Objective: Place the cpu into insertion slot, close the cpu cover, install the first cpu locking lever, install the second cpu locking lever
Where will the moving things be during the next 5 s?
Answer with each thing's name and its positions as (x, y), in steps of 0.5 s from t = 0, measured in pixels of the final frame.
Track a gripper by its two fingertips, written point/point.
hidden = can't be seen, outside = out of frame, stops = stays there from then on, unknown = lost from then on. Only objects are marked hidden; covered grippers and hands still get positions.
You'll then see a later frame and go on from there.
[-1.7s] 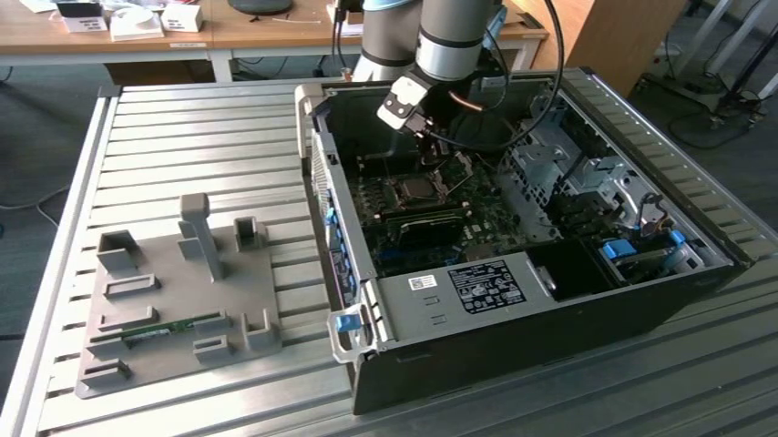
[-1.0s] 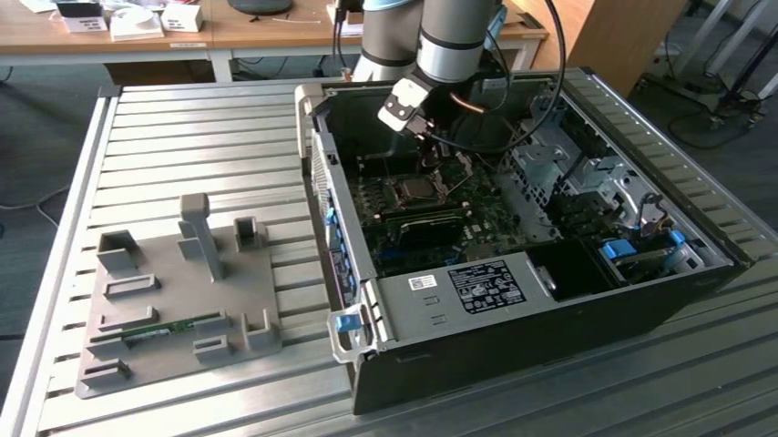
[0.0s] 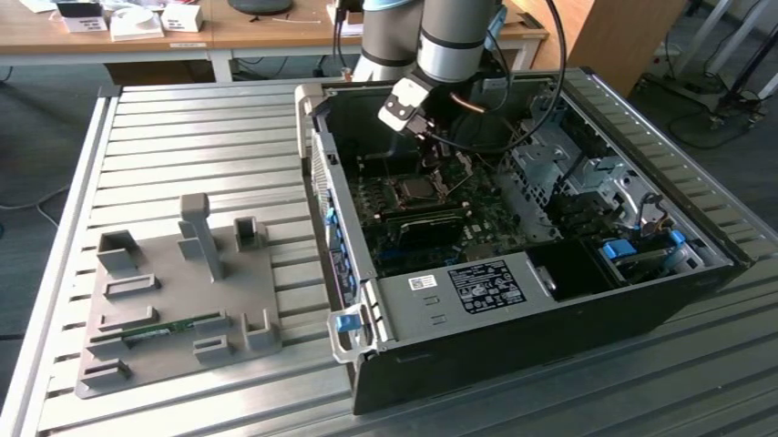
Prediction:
gripper: (428, 172)/(428, 172) (429, 170)/(428, 170) (429, 167)/(429, 167) (430, 167)/(430, 166) (430, 165)/(430, 165) (431, 161)/(431, 161) (432, 159)/(432, 158) (432, 158)/(432, 158) (434, 158)/(433, 158) (438, 158)/(438, 157) (444, 157)/(444, 156)

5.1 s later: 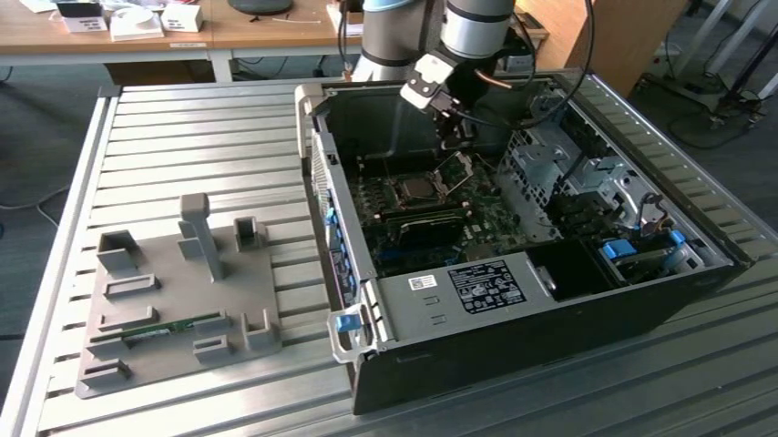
gripper: (445, 156)/(445, 156) (452, 155)/(452, 155) (459, 155)/(459, 154) (465, 154)/(465, 153) (471, 153)/(471, 153) (476, 152)/(476, 152) (480, 151)/(480, 151) (484, 151)/(484, 151) (484, 153)/(484, 152) (483, 156)/(483, 156) (483, 159)/(482, 159)

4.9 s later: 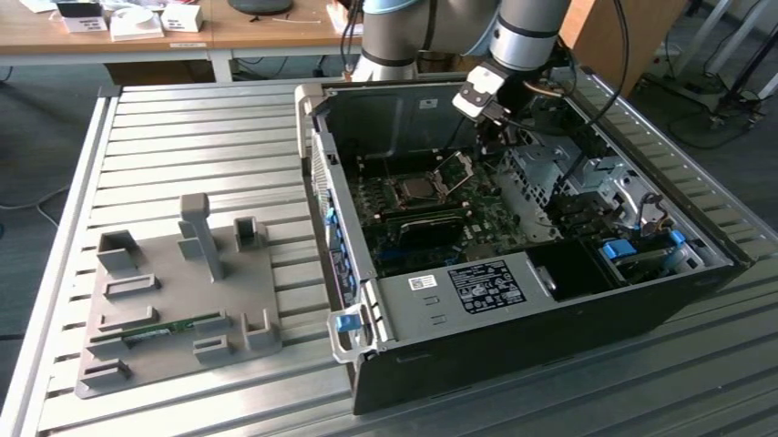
gripper: (483, 159)/(483, 159) (482, 160)/(482, 160) (481, 164)/(481, 163) (480, 164)/(480, 164) (479, 162)/(479, 162) (477, 162)/(477, 162) (472, 163)/(472, 163) (465, 164)/(465, 164) (459, 165)/(458, 165) stops

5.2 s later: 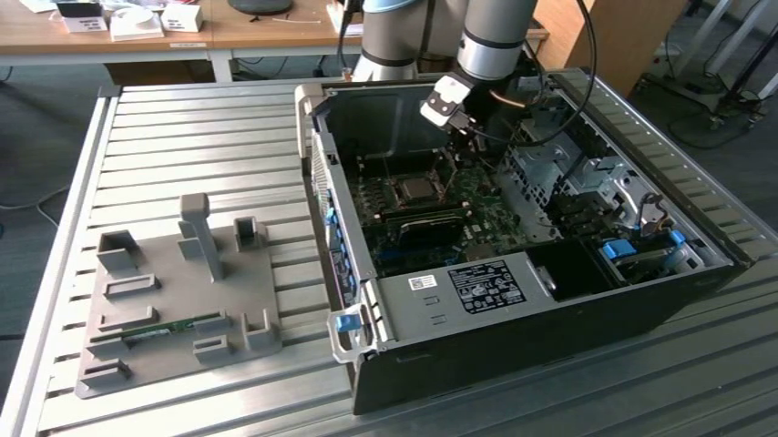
metal CPU socket cover: (444, 170) (442, 170) (433, 177) (418, 188) stops
gripper: (458, 166)/(458, 165) (455, 166)/(455, 166) (451, 167)/(451, 167) (450, 167)/(450, 167) (450, 167)/(450, 167) (450, 167)/(450, 167) (448, 168)/(448, 167) (448, 168)/(448, 167) (441, 169)/(441, 169) (435, 170)/(435, 170) (435, 170)/(435, 170)

